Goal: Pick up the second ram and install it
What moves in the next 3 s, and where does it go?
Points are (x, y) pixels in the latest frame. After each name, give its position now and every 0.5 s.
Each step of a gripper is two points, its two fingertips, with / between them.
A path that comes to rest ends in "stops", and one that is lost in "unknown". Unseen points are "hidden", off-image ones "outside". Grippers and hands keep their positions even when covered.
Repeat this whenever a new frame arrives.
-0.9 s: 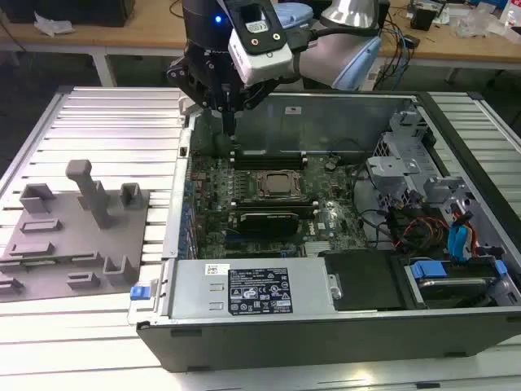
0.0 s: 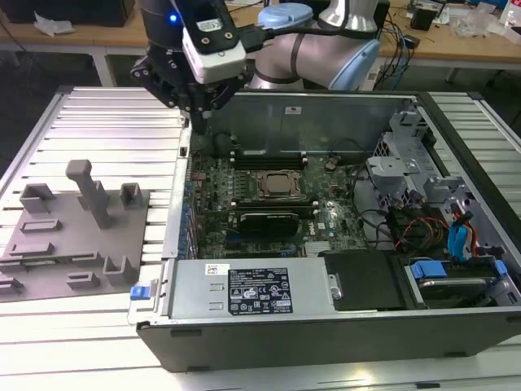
black two-finger gripper: (197, 134)/(203, 133) (169, 134)/(175, 133) (141, 134)/(147, 134) (113, 137)/(120, 136) (86, 141)/(92, 140) (58, 144)/(65, 143) (31, 148)/(37, 147)

